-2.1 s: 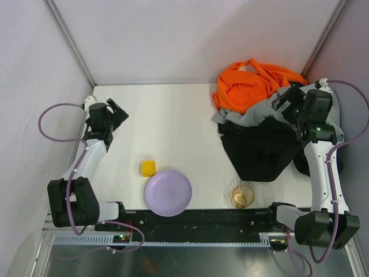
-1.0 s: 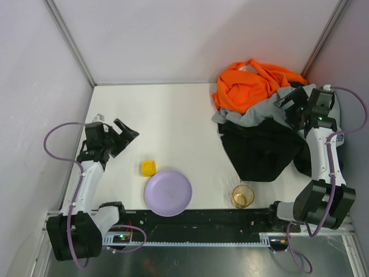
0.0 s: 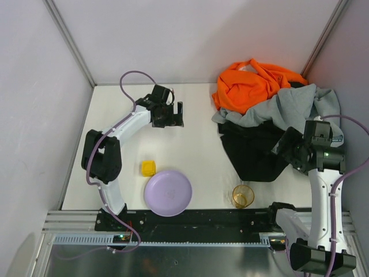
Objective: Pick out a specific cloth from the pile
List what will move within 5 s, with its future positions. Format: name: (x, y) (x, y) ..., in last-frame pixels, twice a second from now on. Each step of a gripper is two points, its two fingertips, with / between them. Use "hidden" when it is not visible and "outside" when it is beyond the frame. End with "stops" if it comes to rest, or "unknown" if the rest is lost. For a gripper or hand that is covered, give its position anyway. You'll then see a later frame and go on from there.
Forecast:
black cloth: (276, 148) (275, 147) (274, 145) (284, 113) (288, 98) (281, 118) (282, 120) (284, 122) stops
gray cloth: (289, 111) (289, 111) (289, 111) (280, 102) (278, 102) (277, 111) stops
robot's left gripper: (166, 126)/(183, 125) (164, 127)/(182, 126) (159, 125)/(178, 124) (158, 124)/(177, 123) (159, 121)/(178, 120) (164, 114)/(182, 112) (156, 112)/(173, 108) (156, 114)/(173, 109) (159, 117)/(176, 113) (158, 119)/(174, 114) (156, 119)/(173, 114)
robot's right gripper: (273, 151)/(293, 164) (265, 164)/(283, 177) (268, 149)/(273, 153) (280, 92)/(281, 93) (306, 50)/(307, 50) (275, 104)/(278, 108) (270, 94)/(283, 105) (272, 99)/(288, 111) (239, 126)/(256, 135) (242, 127)/(258, 138) (235, 112)/(250, 123)

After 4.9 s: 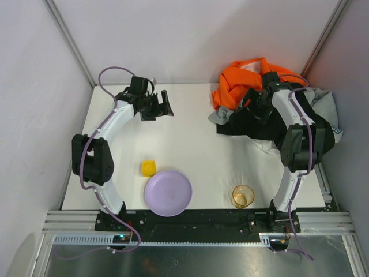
black cloth: (287, 122) (287, 122) (284, 119) (285, 108) (285, 120) (285, 120) (285, 118) stops
orange cloth: (253, 84) (253, 84) (252, 81) (250, 77) (251, 80) stops
gray cloth: (279, 113) (279, 113) (279, 108) (280, 83) (280, 101) (277, 103) stops
robot's left gripper: (156, 119)/(173, 115) (156, 116)/(173, 112) (157, 114)/(173, 110) (158, 114)/(174, 110) (158, 114)/(174, 109) (158, 112)/(174, 107) (159, 114)/(175, 109) stops
robot's right gripper: (236, 113)/(251, 123) (239, 118)/(244, 122) (254, 99)/(254, 99) (297, 64)/(297, 64) (280, 99)/(280, 99) (275, 95)/(285, 104) (287, 102)/(303, 115) (305, 138)/(319, 156) (304, 150)/(313, 169) (291, 143)/(300, 159) (292, 145)/(292, 145)

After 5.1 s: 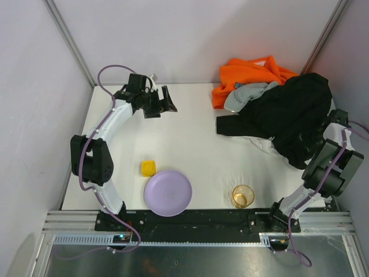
black cloth: (285, 115) (284, 105) (283, 102) (280, 109) stops
gray cloth: (274, 102) (274, 101) (274, 100) (274, 107) (274, 108) (274, 109) (275, 109) (276, 110) (276, 110) (277, 110) (280, 110)
robot's left gripper: (161, 116)/(176, 110) (163, 113)/(178, 108) (163, 112)/(178, 106) (163, 110)/(178, 102) (159, 109)/(174, 100) (149, 110)/(161, 99) (151, 111)/(162, 100) (154, 112)/(165, 102) (164, 116)/(179, 111) (170, 121)/(187, 120) (195, 117)/(209, 112)
robot's right gripper: (294, 143)/(294, 143) (315, 82)/(315, 82) (306, 71)/(307, 71) (283, 98)/(284, 99) (280, 93)/(289, 102) (289, 94)/(304, 106) (294, 104)/(309, 119) (261, 125)/(278, 136) (250, 141)/(266, 150) (256, 130)/(272, 141) (253, 115)/(269, 122)

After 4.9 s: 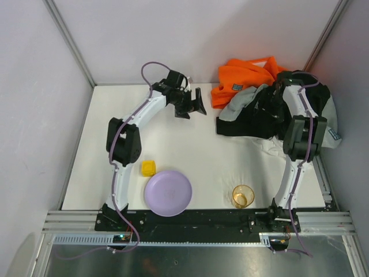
gray cloth: (280, 111) (282, 108) (282, 107) (282, 106) (281, 106) (280, 105) (275, 102) stops
white cloth: (281, 146) (280, 144) (279, 144) (278, 144) (276, 143) (274, 143) (259, 141) (251, 141) (252, 142) (253, 142) (241, 128)
robot's left gripper: (191, 118)/(206, 114) (217, 121)/(230, 112) (233, 135)/(245, 121) (254, 150)/(262, 139) (261, 141)/(263, 136) (256, 136)/(256, 136) (236, 129)/(236, 129) (213, 133)/(229, 134) (224, 137)/(240, 141) (230, 144)/(233, 145) (230, 132)/(230, 132)
robot's right gripper: (254, 115)/(270, 123) (254, 104)/(267, 114) (257, 98)/(266, 111) (259, 96)/(267, 110) (259, 96)/(267, 110) (261, 94)/(268, 108) (271, 91)/(275, 106) stops

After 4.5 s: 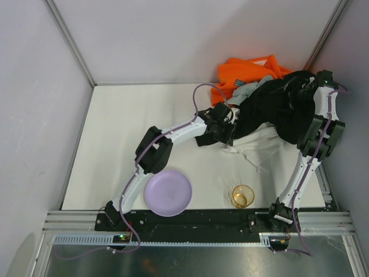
white cloth: (254, 143) (242, 129) (230, 115) (213, 93) (202, 83) (155, 88) (141, 101) (132, 115) (141, 128) (143, 131) (143, 131)
robot's left gripper: (229, 144)/(233, 145) (230, 134)/(230, 134) (228, 90)/(228, 90) (221, 54)/(221, 54) (192, 47)/(192, 47) (151, 54)/(151, 54) (124, 81)/(124, 81) (125, 86)/(125, 86) (134, 116)/(134, 116) (138, 138)/(138, 138) (135, 137)/(141, 131)
robot's right gripper: (271, 94)/(276, 109) (271, 94)/(276, 109) (273, 94)/(278, 110) (273, 96)/(278, 111) (273, 97)/(278, 111) (273, 101)/(280, 116) (272, 105)/(283, 118) (270, 108)/(283, 121) (268, 122)/(282, 134) (254, 128)/(270, 138) (248, 126)/(264, 136)

